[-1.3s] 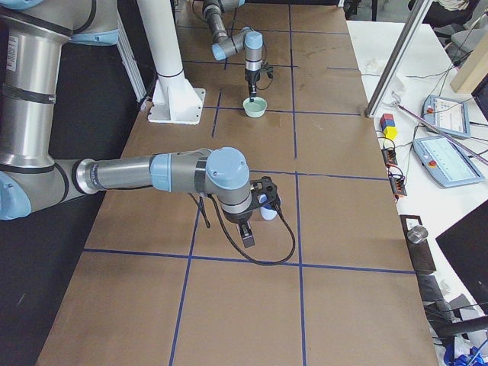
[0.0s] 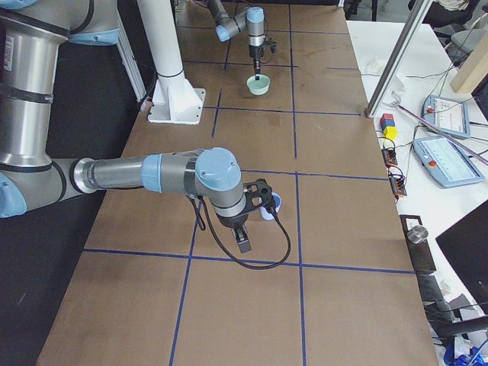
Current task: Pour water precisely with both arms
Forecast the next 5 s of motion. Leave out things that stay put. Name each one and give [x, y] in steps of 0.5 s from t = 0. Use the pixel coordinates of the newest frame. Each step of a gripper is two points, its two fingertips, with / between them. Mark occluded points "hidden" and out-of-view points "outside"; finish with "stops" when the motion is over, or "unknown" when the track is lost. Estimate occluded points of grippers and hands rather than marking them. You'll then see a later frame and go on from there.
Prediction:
pale green bowl: [258, 85] [262, 74] [265, 64] [265, 54] [266, 45] stops
robot's left gripper: [259, 82]/[259, 83] [264, 72]/[264, 72] [267, 60]/[267, 60] [268, 51]/[268, 52] [269, 44]/[269, 44] [268, 40]/[268, 40] [268, 40]/[268, 41] [267, 40]/[267, 41] [269, 37]/[269, 40] [278, 22]/[277, 26] [280, 7]/[278, 13]
robot's right gripper: [235, 220]/[245, 247] [235, 220]/[244, 248] [233, 221]/[243, 248] [232, 221]/[241, 249] [231, 222]/[240, 249] [229, 222]/[238, 250] [228, 222]/[237, 250] [228, 222]/[237, 249] [228, 222]/[237, 249] [222, 225]/[230, 253] [222, 228]/[230, 256]

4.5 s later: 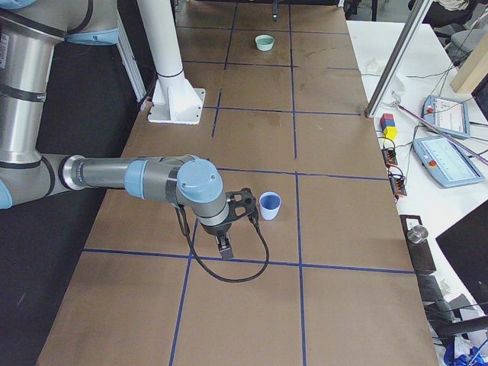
robot's left gripper: [278, 21]/[277, 25] [280, 6]/[278, 11] outside outside outside outside outside outside outside stops

